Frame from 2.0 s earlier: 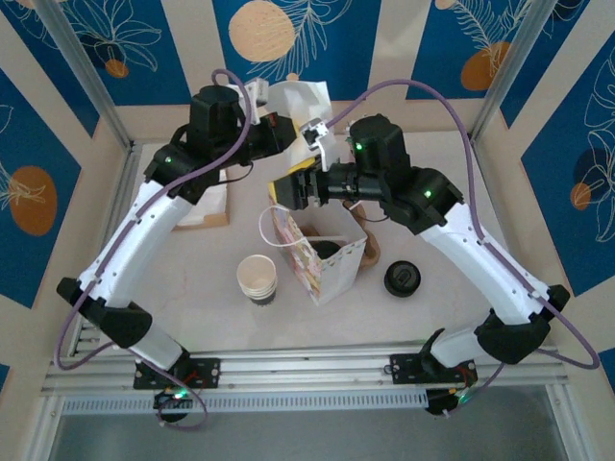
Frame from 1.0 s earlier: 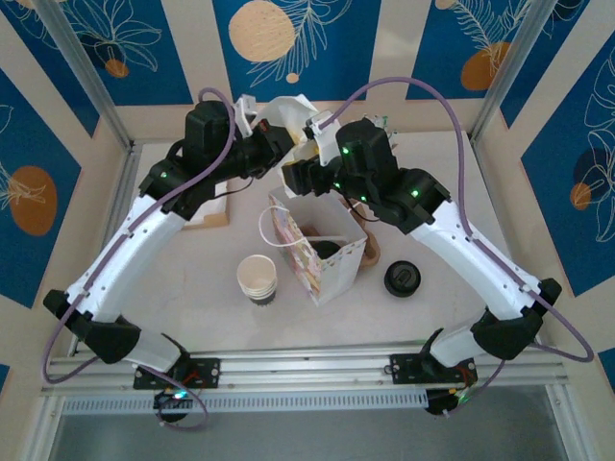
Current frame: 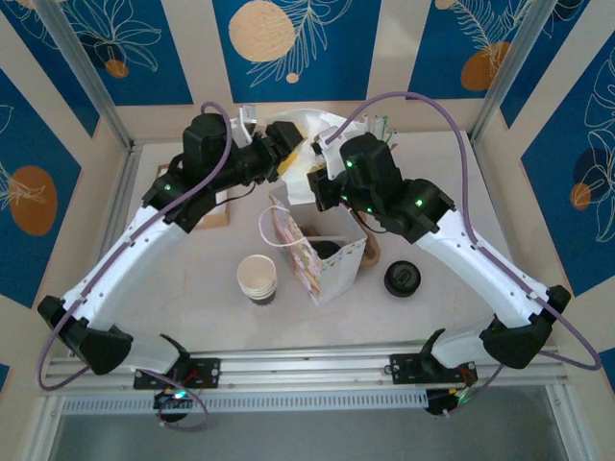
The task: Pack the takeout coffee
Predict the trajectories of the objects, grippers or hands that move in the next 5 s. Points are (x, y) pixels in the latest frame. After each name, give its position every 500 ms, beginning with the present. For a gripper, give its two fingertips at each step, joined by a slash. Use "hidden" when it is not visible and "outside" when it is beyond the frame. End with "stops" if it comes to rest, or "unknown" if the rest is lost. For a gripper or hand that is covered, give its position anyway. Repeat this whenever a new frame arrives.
white napkin: (311, 150) (306, 173) (308, 181) (316, 195) (315, 207) (315, 213) (315, 214) (315, 214) (309, 214) stops
robot's left gripper: (296, 153)/(306, 136) (264, 159)/(280, 145) (247, 164)/(264, 153) (241, 166)/(259, 155) (253, 184)/(268, 176) (266, 185)/(280, 177) (270, 185)/(283, 178) (273, 186)/(286, 178) stops
robot's right gripper: (311, 175)/(312, 174) (312, 198)/(313, 197) (323, 206)/(324, 206) (332, 220)/(333, 219) (323, 230)/(324, 230) (320, 226)/(321, 226) (313, 221)/(314, 220) (303, 220)/(304, 220) (294, 220)/(295, 220) (294, 220)/(296, 219) (293, 219)/(304, 214)

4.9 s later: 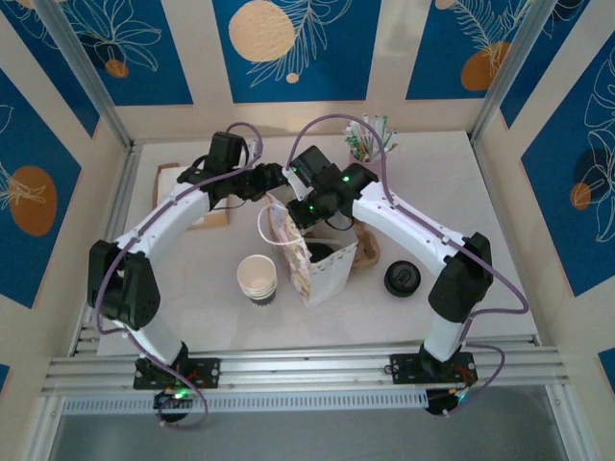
white napkin: (307, 214) (307, 215) (306, 215) (306, 215) (307, 214) (314, 212) (320, 211) stops
patterned paper bag: (309, 242) (309, 242) (308, 242) (308, 242) (310, 241) (316, 238) (320, 234) stops
robot's left gripper: (276, 187)/(288, 180) (269, 184)/(281, 177) (253, 181)/(266, 173) (228, 200)/(241, 193) (244, 223)/(254, 218) (270, 217)/(279, 212) (283, 202)/(293, 196) (236, 189)/(264, 179) (178, 213)/(215, 205) (160, 232)/(197, 227) (165, 240)/(200, 237)
robot's right gripper: (293, 219)/(302, 214) (293, 210)/(306, 203) (294, 205)/(306, 199) (319, 186)/(342, 178) (365, 199)/(398, 198) (400, 207)/(435, 215) (405, 214)/(440, 218) (412, 215)/(447, 221) (416, 223)/(449, 232) (413, 219)/(445, 228) (394, 218)/(426, 220)

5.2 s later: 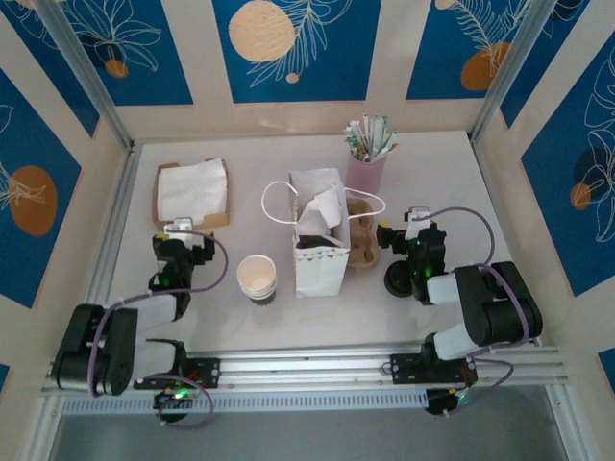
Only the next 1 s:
robot's left gripper: (168, 233)/(203, 232) (183, 223)/(217, 226) (185, 214)/(218, 217)

